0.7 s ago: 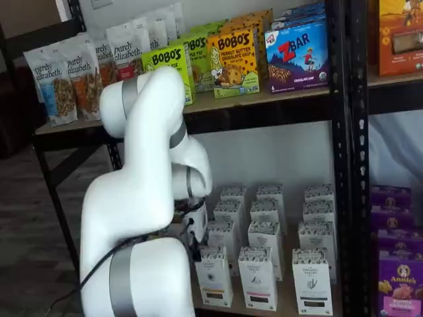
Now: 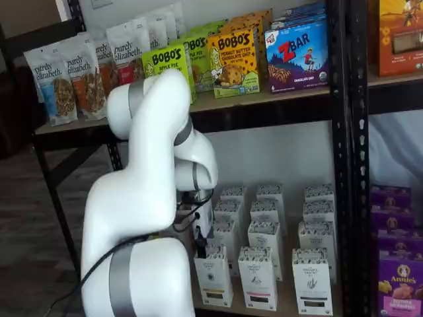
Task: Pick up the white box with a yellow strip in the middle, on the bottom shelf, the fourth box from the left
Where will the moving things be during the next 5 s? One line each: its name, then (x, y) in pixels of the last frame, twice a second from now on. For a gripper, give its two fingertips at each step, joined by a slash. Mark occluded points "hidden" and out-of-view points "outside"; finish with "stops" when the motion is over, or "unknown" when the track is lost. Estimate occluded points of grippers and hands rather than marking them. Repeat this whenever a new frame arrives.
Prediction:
gripper: (202, 250)/(209, 233) (206, 251)/(212, 234) (208, 253)/(214, 235) (211, 256)/(217, 238) (212, 260)/(218, 242) (213, 263)/(219, 245) (215, 263)/(219, 248) (216, 263)/(220, 249) (216, 262)/(219, 251) stops

